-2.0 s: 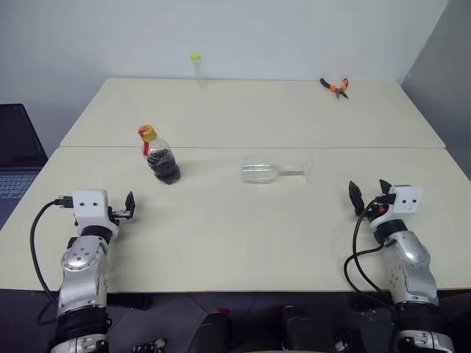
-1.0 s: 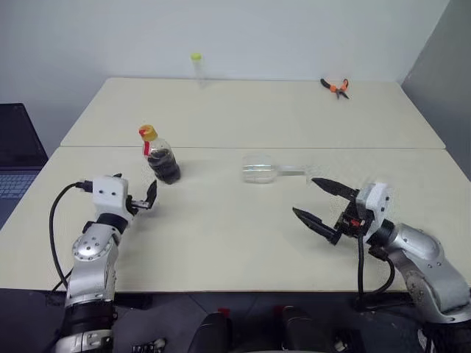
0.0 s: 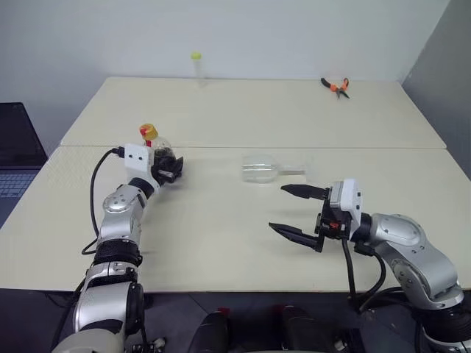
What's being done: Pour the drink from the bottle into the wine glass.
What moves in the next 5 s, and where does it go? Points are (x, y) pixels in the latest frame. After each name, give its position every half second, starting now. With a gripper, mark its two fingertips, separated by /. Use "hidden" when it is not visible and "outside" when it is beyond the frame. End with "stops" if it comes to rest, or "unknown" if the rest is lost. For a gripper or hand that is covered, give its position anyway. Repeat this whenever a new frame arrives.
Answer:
plastic bottle of dark drink: (160, 155) (206, 180) (261, 213) (269, 214) (272, 212) (272, 210) (274, 210) (274, 205) (273, 201) stops
yellow bottle cap: (149, 132) (202, 157) (265, 190) (276, 192) (279, 190) (280, 188) (283, 189) (284, 181) (282, 178) stops
left gripper: (155, 152)/(183, 157) (207, 179)/(225, 188) (269, 212)/(275, 227) (276, 213)/(282, 229) (279, 210)/(285, 225) (279, 207)/(284, 221) (279, 206)/(284, 222) (278, 202)/(284, 217) (277, 198)/(282, 213) stops
right gripper: (269, 224)/(280, 188) (276, 214)/(292, 180) (286, 204)/(307, 171) (270, 203)/(291, 173) (269, 199)/(288, 173) (272, 193)/(282, 180) (287, 196)/(291, 181) (298, 188)/(302, 175) (288, 180)/(299, 168) (277, 179)/(294, 167) (272, 174)/(288, 162)

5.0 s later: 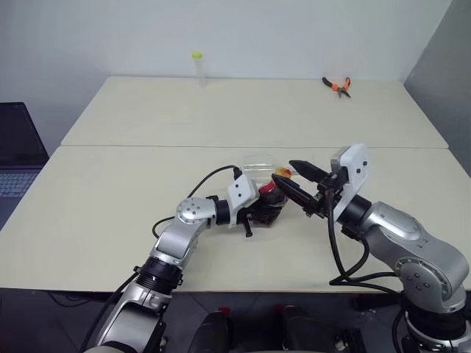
yellow bottle cap: (282, 176) (282, 176) (281, 177) (282, 177) (282, 176) (283, 176) (284, 177) (288, 185) stops
right gripper: (272, 174)/(288, 162) (270, 177)/(287, 163) (277, 173)/(283, 168) (274, 176)/(283, 167) (271, 178)/(286, 164) (271, 179)/(287, 165) (274, 179)/(285, 168) (296, 192)/(297, 171) (277, 189)/(291, 158) (286, 184)/(307, 160) (294, 189)/(311, 165)

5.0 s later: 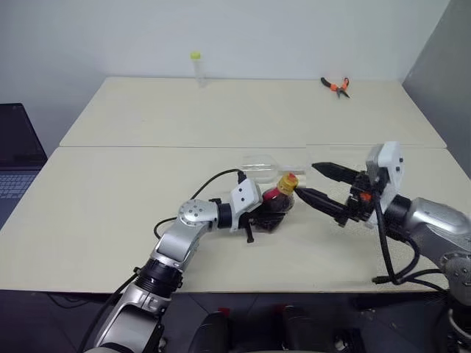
plastic bottle of dark drink: (275, 204) (275, 204) (275, 204) (273, 198) (277, 196) (248, 171) (178, 151) (166, 154) (163, 154) stops
yellow bottle cap: (288, 182) (289, 181) (288, 176) (358, 193) (342, 221) hidden hidden hidden hidden hidden hidden
left gripper: (280, 199)/(286, 213) (280, 199)/(286, 214) (280, 199)/(286, 214) (277, 192)/(284, 207) (280, 190)/(288, 205) (240, 170)/(258, 181) (168, 151)/(190, 155) (154, 150)/(180, 152) (152, 170)/(183, 173) (167, 171)/(195, 182) (179, 164)/(204, 181)
right gripper: (294, 189)/(311, 165) (274, 183)/(294, 167) (277, 174)/(286, 166) (346, 190)/(357, 185) (329, 218)/(343, 212) (320, 201)/(346, 185) (247, 200)/(263, 165) (237, 199)/(252, 166) (246, 207)/(262, 174) (264, 201)/(278, 170) (276, 189)/(286, 159)

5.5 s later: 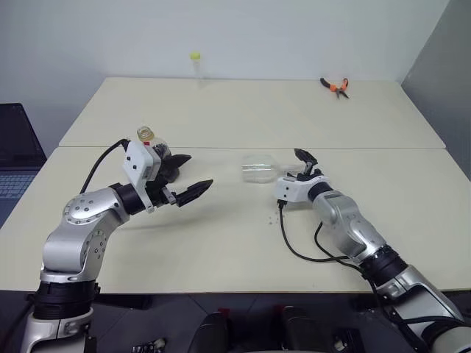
clear wine glass: (275, 169) (275, 169) (275, 157) (257, 152) (256, 159) (268, 166) (268, 166) (262, 165) (263, 165) stops
left gripper: (191, 157)/(213, 180) (194, 155)/(216, 178) (181, 159)/(203, 180) (179, 174)/(197, 196) (185, 175)/(202, 198) (189, 173)/(206, 197) (191, 172)/(207, 196) (190, 169)/(207, 193) (189, 162)/(208, 188) (185, 163)/(205, 188) (166, 165)/(194, 179)
right gripper: (288, 176)/(295, 149) (285, 172)/(287, 157) (285, 165)/(289, 157) (257, 167)/(265, 164) (249, 172)/(260, 168) (245, 180)/(266, 168) (250, 185)/(270, 171) (257, 192)/(272, 178) (260, 202)/(275, 185) (269, 209)/(283, 187) (272, 227)/(280, 196)

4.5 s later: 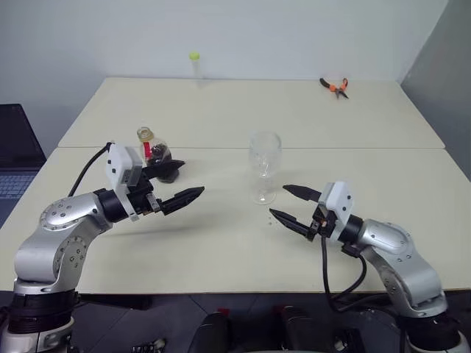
plastic bottle of dark drink: (158, 155) (158, 155) (163, 155) (168, 147) (175, 138) (183, 128) (217, 116) (234, 120) (235, 120) (238, 111) (238, 110)
left gripper: (185, 163)/(205, 188) (166, 165)/(194, 179) (126, 160)/(163, 164) (140, 150)/(172, 153) (156, 140)/(183, 144) (172, 129)/(194, 134) (207, 114)/(224, 127) (228, 112)/(238, 128) (230, 106)/(239, 119) (236, 95)/(247, 101) (236, 93)/(246, 99)
right gripper: (269, 209)/(283, 187) (272, 227)/(280, 196) (272, 224)/(280, 193) (272, 216)/(281, 186) (272, 206)/(283, 178) (272, 196)/(286, 169) (275, 171)/(294, 151) (269, 170)/(290, 151) (263, 175)/(283, 156) stops

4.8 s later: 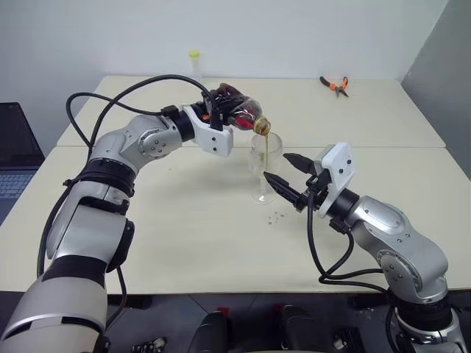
plastic bottle of dark drink: (238, 110) (238, 110) (237, 108) (236, 108) (233, 104) (234, 106) (237, 109) (236, 110) (205, 100) (155, 136) (156, 143)
left gripper: (236, 93)/(247, 99) (235, 93)/(244, 99) (232, 94)/(241, 100) (229, 94)/(239, 99) (227, 90)/(236, 96) (228, 92)/(237, 97) (230, 94)/(240, 100) (229, 95)/(238, 101) (195, 98)/(210, 111) (142, 135)/(164, 138) (141, 147)/(169, 150)
right gripper: (263, 172)/(283, 154) (263, 172)/(283, 154) (263, 172)/(283, 154) (263, 172)/(283, 154) (263, 172)/(283, 154) (262, 173)/(282, 155) (262, 175)/(281, 155) (258, 177)/(277, 159) (252, 182)/(270, 161) (239, 186)/(257, 164) (244, 192)/(259, 169)

